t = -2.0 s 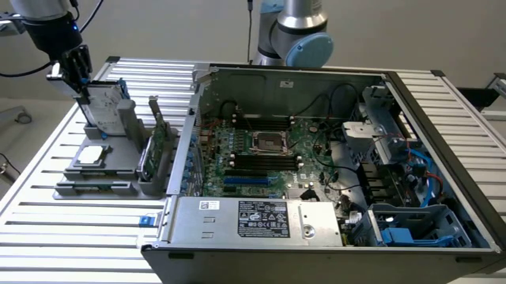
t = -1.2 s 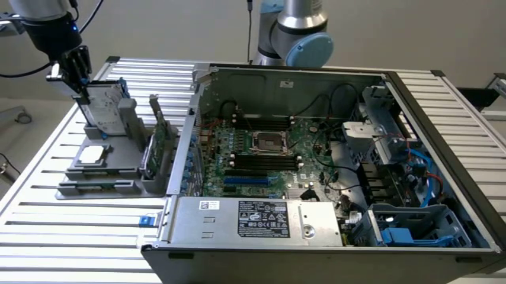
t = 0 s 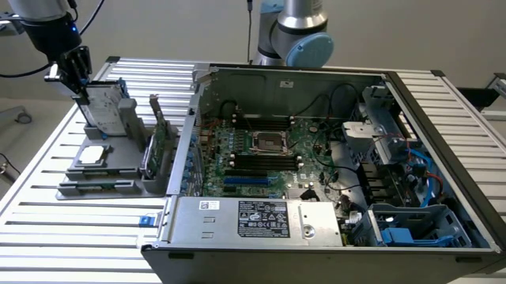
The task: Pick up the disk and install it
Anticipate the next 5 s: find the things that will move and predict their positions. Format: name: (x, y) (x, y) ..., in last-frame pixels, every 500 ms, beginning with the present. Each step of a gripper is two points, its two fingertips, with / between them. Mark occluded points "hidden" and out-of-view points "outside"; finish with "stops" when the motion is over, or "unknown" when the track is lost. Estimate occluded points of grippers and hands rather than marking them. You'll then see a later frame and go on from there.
hard disk in blue caddy: (107, 109) (107, 109) (107, 109) (107, 108) (106, 105) (104, 100) (102, 95) (100, 86) (100, 76) (100, 67) (104, 56)
gripper: (89, 97)/(85, 104) (89, 97)/(85, 104) (89, 97)/(85, 104) (89, 97)/(85, 103) (88, 96)/(84, 102) (87, 92)/(83, 99) (83, 84)/(79, 90) (80, 75)/(75, 81) (80, 65)/(75, 71) (80, 55)/(75, 61) (82, 44)/(77, 50)

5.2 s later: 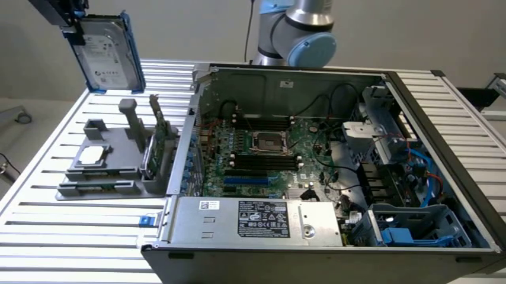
hard disk in blue caddy: (105, 52) (115, 46) (124, 40) (133, 34) (143, 29) (155, 28) (163, 29) (170, 30) (178, 32) (185, 33) (193, 33)
gripper: (85, 39)/(80, 45) (92, 28)/(88, 33) (101, 17)/(97, 22) (111, 13)/(107, 18) (121, 11)/(117, 17) (133, 9)/(129, 14) (144, 7)/(141, 13) (146, 11)/(143, 17) (152, 13)/(149, 19) (163, 14)/(161, 20) (173, 14)/(172, 20)

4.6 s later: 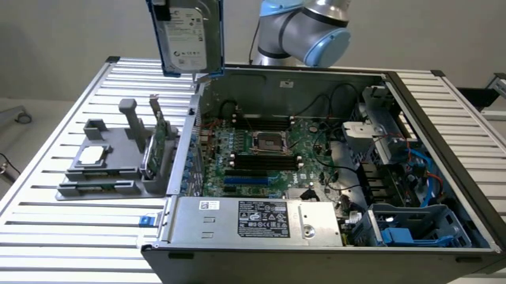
hard disk in blue caddy: (187, 33) (195, 33) (203, 33) (212, 33) (219, 33) (226, 34) (232, 34) (238, 34) (245, 34) (250, 34) (257, 34)
gripper: (166, 14)/(164, 20) (175, 14)/(173, 21) (182, 15)/(182, 21) (190, 15)/(190, 21) (197, 15)/(197, 22) (204, 16)/(204, 22) (210, 16)/(211, 22) (216, 17)/(218, 23) (222, 17)/(224, 23) (228, 17)/(230, 23) (234, 18)/(237, 24)

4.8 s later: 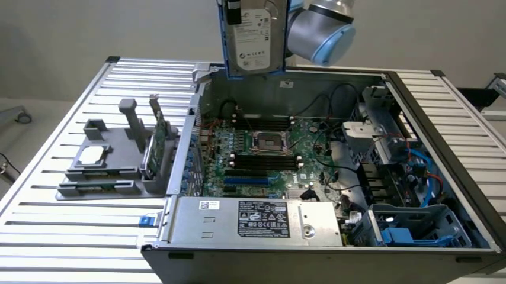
hard disk in blue caddy: (254, 34) (262, 34) (272, 36) (284, 39) (297, 41) (311, 43) (326, 46) (341, 49) (355, 52) (370, 55) (382, 59)
gripper: (232, 18)/(234, 24) (239, 18)/(241, 24) (248, 19)/(251, 25) (259, 22)/(263, 28) (274, 24)/(278, 30) (288, 25)/(293, 32) (300, 29)/(305, 36) (315, 32)/(321, 39) (330, 35)/(337, 43) (345, 39)/(353, 46) (359, 42)/(367, 50)

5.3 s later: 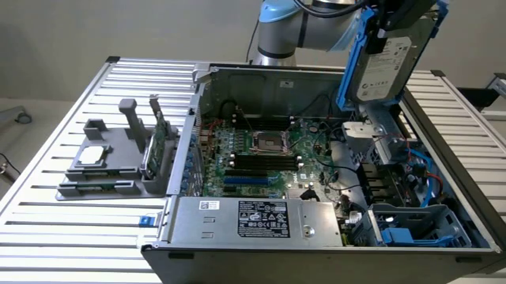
hard disk in blue caddy: (389, 61) (395, 66) (404, 71) (414, 77) (420, 81) (426, 86) (432, 91) (439, 96) (443, 100) (446, 103) (449, 107)
gripper: (366, 45)/(375, 53) (371, 49)/(380, 57) (376, 53)/(385, 62) (388, 58)/(398, 67) (399, 63)/(410, 73) (404, 68)/(416, 78) (409, 73)/(421, 84) (414, 78)/(426, 90) (417, 83)/(430, 95) (420, 86)/(432, 98) (422, 88)/(434, 100)

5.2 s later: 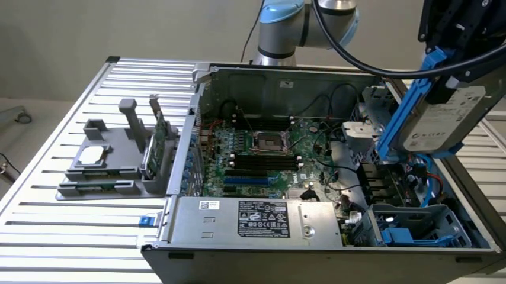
hard disk in blue caddy: (450, 108) (452, 111) (454, 114) (457, 116) (460, 121) (464, 129) (467, 137) (469, 146) (470, 155) (464, 159) (459, 163)
gripper: (423, 89)/(435, 101) (425, 91)/(436, 104) (427, 93)/(438, 106) (429, 95)/(439, 109) (433, 99)/(443, 113) (437, 107)/(448, 121) (442, 115)/(453, 131) (447, 123)/(459, 140) (449, 130)/(461, 147) (445, 135)/(456, 152) (440, 139)/(452, 157)

